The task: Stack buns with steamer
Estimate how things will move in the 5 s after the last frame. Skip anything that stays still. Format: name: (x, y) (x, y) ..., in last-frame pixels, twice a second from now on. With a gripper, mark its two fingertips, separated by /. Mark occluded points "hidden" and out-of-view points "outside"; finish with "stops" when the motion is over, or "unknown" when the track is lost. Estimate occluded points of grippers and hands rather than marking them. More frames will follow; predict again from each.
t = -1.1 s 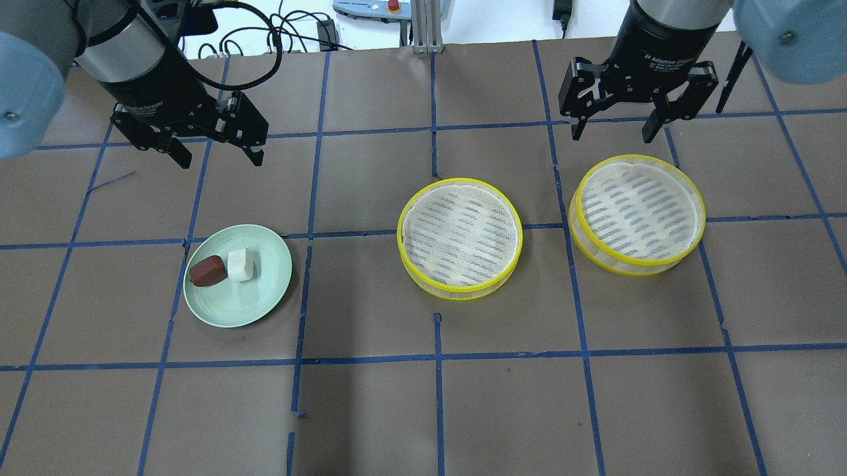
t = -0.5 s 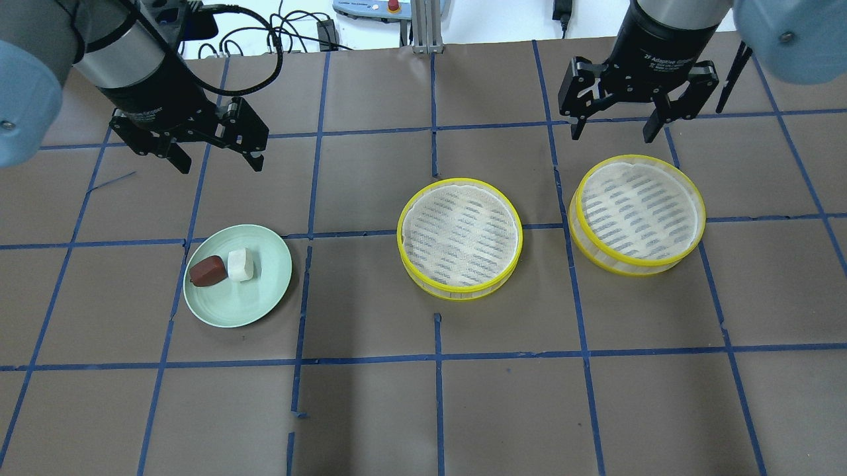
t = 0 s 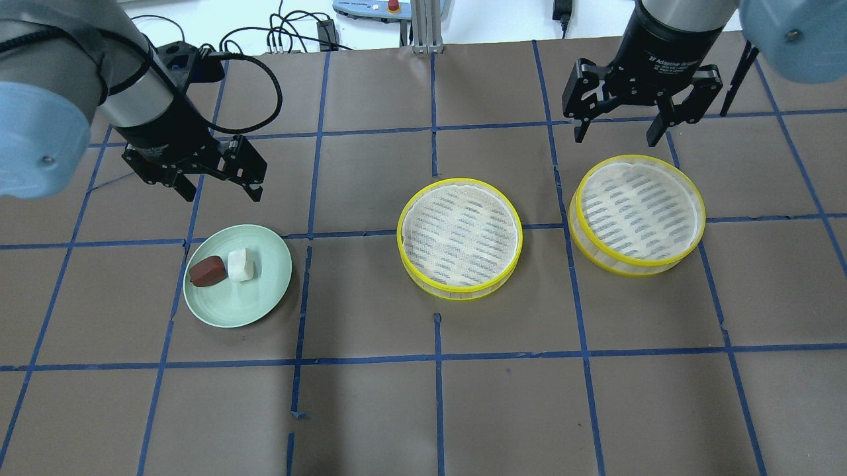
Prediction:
white bun: (240, 264) (240, 264) (240, 264) (242, 257) (257, 239) (328, 205) (407, 214) (427, 241) (424, 254) (422, 255) hidden
yellow steamer basket: (637, 214) (637, 214) (637, 214) (637, 214) (637, 214) (637, 214) (637, 211) (646, 198) (597, 193) (508, 202) (474, 219)
robot's left gripper: (197, 197)/(258, 196) (214, 248)/(265, 248) (230, 261)/(274, 261) (239, 259)/(256, 260) (247, 232)/(248, 232) (319, 194)/(321, 194) (406, 203)/(408, 203) (432, 221)/(454, 210) (370, 201)/(421, 190) (260, 207)/(310, 207) (200, 242)/(249, 243)
robot's right gripper: (580, 137)/(646, 141) (581, 138)/(648, 142) (593, 137)/(660, 141) (669, 150)/(731, 154) (693, 189)/(740, 188) (681, 201)/(719, 199) (694, 203)/(698, 203) (705, 192)/(710, 192) (684, 177)/(689, 176) (566, 189)/(571, 188) (533, 213)/(538, 213)

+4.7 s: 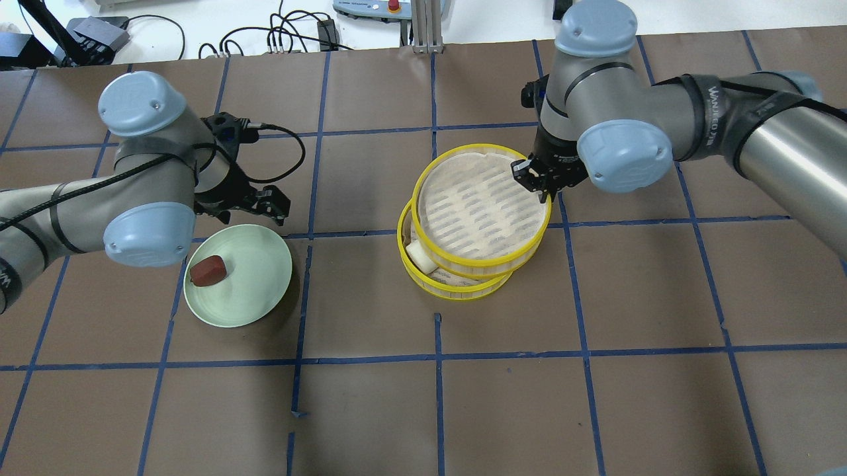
brown bun: (206, 271) (206, 271) (206, 271) (226, 255) (263, 226) (305, 198) (420, 199) (496, 212) (507, 209) stops
yellow steamer basket: (480, 212) (471, 222) (466, 223) stops
robot's left gripper: (231, 220)/(280, 221) (198, 249)/(246, 250) (193, 264)/(237, 266) (207, 274)/(216, 274) (234, 243)/(237, 243) (306, 195)/(308, 194) (407, 187)/(412, 184) (403, 182)/(444, 164) (286, 149)/(340, 144) (172, 141)/(239, 139) (159, 154)/(227, 155)
robot's right gripper: (545, 198)/(550, 197) (532, 216)/(536, 216) (528, 218)/(532, 217) (524, 215)/(529, 215) (520, 216)/(531, 215) (521, 183)/(571, 181) (568, 149)/(638, 151) (577, 154)/(651, 155) stops

